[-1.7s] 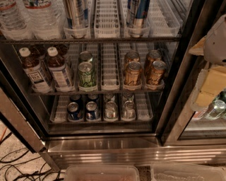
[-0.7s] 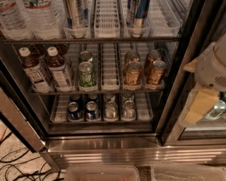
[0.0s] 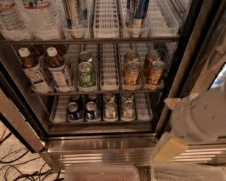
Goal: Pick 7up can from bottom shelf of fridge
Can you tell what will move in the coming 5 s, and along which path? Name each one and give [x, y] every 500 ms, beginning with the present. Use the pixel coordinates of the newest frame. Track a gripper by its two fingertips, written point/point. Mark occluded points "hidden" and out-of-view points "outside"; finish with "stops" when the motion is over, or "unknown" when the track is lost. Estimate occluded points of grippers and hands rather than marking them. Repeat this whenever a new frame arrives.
robot gripper: [151, 164]/[165, 101] [134, 177]/[146, 133] [123, 180]/[137, 147] [117, 180]/[135, 148] [111, 180]/[137, 141] [109, 164]/[138, 120] [103, 153]/[130, 110] [96, 149]/[122, 108] [95, 150]/[120, 112] [90, 147]/[120, 109] [82, 133]/[116, 98]

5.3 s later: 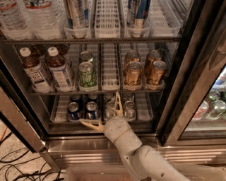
robot gripper: [80, 121]/[117, 92] [83, 123]/[123, 104] [85, 131]/[125, 115] [87, 132]/[126, 118] [89, 127]/[126, 113] [93, 128]/[129, 116] [95, 129]/[130, 118] [98, 127]/[129, 118] [103, 122]/[123, 117] [102, 122]/[122, 115] [101, 119]/[120, 112]

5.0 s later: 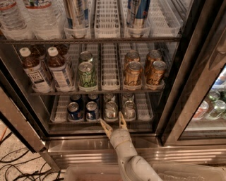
silver-green 7up can: [111, 110] [111, 110] [111, 110] [111, 110] [111, 110] [111, 110] [112, 109] [111, 108] [109, 111] [108, 116] [107, 116]
robot gripper: [101, 119]/[120, 112] [99, 117]/[119, 110] [100, 113]/[119, 107] [102, 111]/[119, 105] [103, 111]/[118, 106] [103, 110]/[118, 105] [103, 110]/[119, 104] [102, 110]/[117, 102] [100, 116]/[116, 105] [99, 123]/[115, 110] [99, 123]/[115, 109]

